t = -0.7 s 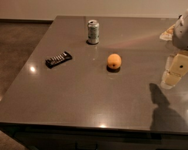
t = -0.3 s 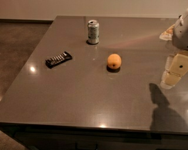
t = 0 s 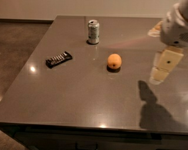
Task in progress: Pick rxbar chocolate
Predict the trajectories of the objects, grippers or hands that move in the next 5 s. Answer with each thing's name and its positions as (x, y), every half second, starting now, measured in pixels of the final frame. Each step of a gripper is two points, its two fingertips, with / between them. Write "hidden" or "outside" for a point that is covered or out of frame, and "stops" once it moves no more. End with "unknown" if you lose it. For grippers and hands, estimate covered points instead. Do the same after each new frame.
robot gripper: (154, 82)/(150, 34) (131, 76)/(124, 30) (111, 72)/(104, 30) (96, 69)/(88, 31) (86, 66)/(78, 32) (77, 65)/(69, 34) (73, 66)/(65, 36) (68, 67)/(61, 38) (65, 68)/(58, 41) (63, 68)/(55, 43) (61, 68)/(54, 44)

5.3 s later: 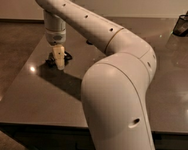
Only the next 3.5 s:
robot gripper: (61, 69)/(54, 45) (62, 71)/(54, 47) (61, 70)/(55, 50) (60, 68)/(55, 54) (58, 65)/(57, 59) (58, 57)/(56, 54) (57, 49)/(54, 47) (55, 45)/(53, 43)

